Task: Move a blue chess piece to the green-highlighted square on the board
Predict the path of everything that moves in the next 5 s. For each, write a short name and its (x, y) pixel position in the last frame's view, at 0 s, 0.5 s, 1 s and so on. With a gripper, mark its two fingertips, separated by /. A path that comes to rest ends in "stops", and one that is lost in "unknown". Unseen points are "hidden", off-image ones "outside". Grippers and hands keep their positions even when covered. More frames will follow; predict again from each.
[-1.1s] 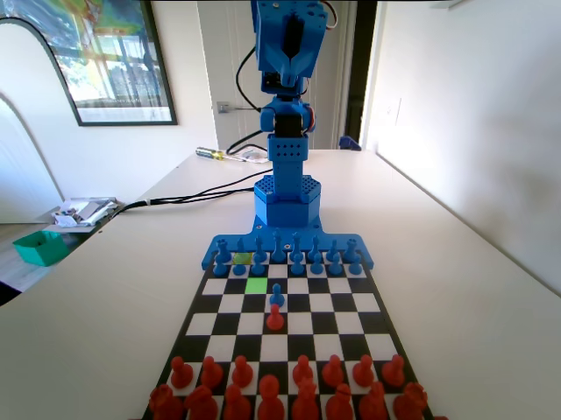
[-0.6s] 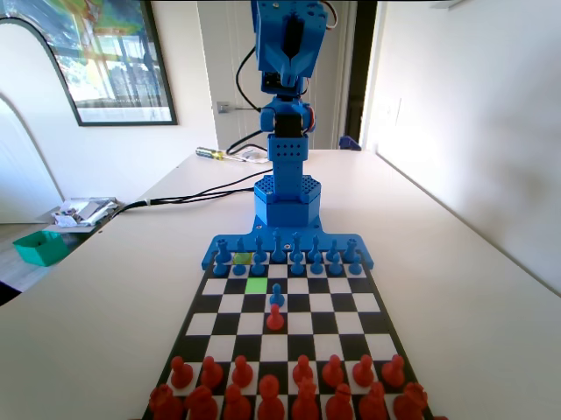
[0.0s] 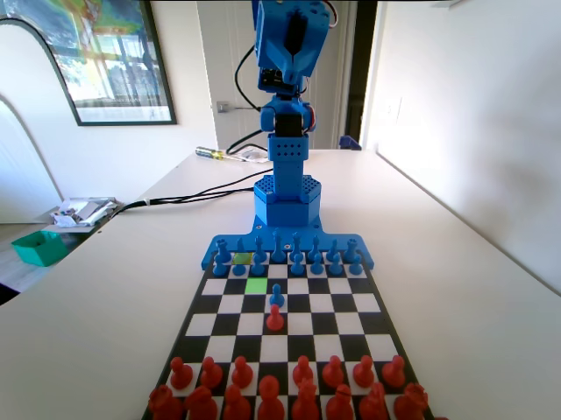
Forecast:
gripper: (285, 103)/(285, 103) (257, 119)/(257, 119) (233, 185)/(233, 185) (236, 226)/(237, 226) (233, 240)/(244, 240) (233, 250)/(244, 250) (238, 256)/(248, 255) (239, 260)/(248, 260) (238, 263)/(247, 263) (238, 264)/(241, 264) (240, 261)/(242, 261)

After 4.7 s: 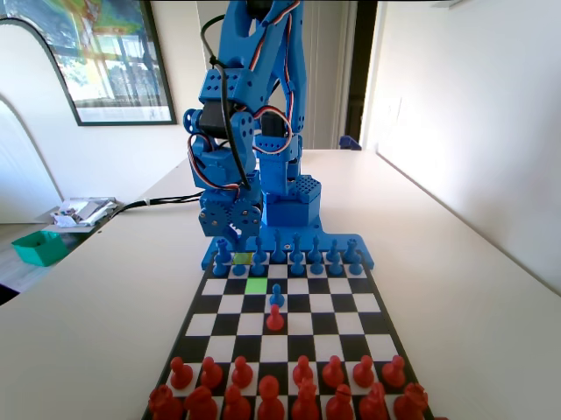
blue chess knight: (241, 250) (238, 234) (240, 243) (250, 268) (256, 278) stops
gripper: (238, 265)/(239, 265) (241, 249)/(242, 249) (233, 246)/(235, 246) (248, 280)/(249, 280) (257, 288)/(258, 288) (255, 291)/(262, 290) (252, 283)/(265, 282) (236, 224)/(240, 224) (253, 136)/(253, 136) (276, 132)/(276, 132) (278, 116)/(278, 116)

